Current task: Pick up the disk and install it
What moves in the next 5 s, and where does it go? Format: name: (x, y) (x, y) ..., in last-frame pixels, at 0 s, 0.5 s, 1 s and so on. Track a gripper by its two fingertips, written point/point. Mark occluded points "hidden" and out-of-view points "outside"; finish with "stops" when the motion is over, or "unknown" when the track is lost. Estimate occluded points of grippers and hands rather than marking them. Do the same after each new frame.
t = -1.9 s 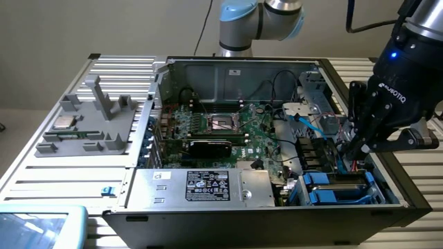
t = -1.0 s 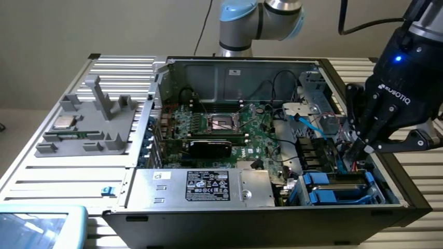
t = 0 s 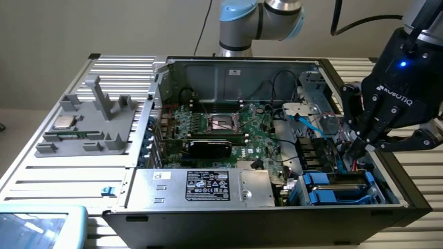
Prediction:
gripper: (356, 155)/(355, 154) (354, 152)/(354, 152) (353, 152)/(353, 152) (353, 153)/(353, 153) (352, 154)/(352, 154) (352, 155)/(352, 155) (352, 156)/(351, 156) (350, 157)/(350, 157) (348, 158)/(348, 158) stops

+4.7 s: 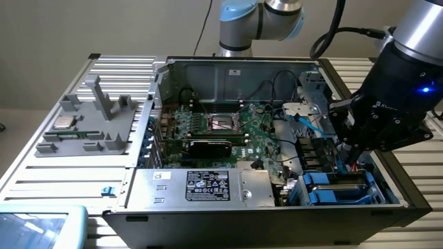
gripper: (346, 159)/(346, 159) (347, 160)/(347, 160) (347, 161)/(347, 161) (348, 161)/(347, 161) (349, 161)/(349, 161) (350, 164)/(349, 164) (349, 168)/(349, 168) (347, 171)/(346, 171) (345, 173)/(345, 173) (347, 171)/(347, 171) (351, 169)/(351, 169)

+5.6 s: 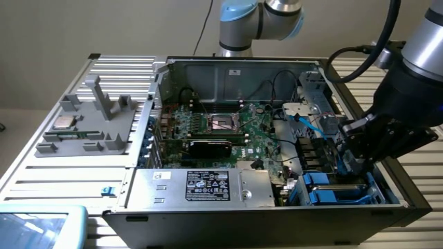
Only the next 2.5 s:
gripper: (358, 169)/(357, 169) (357, 172)/(357, 172) (356, 174)/(355, 174) (358, 171)/(357, 171) (365, 163)/(364, 163) (372, 156)/(372, 156)

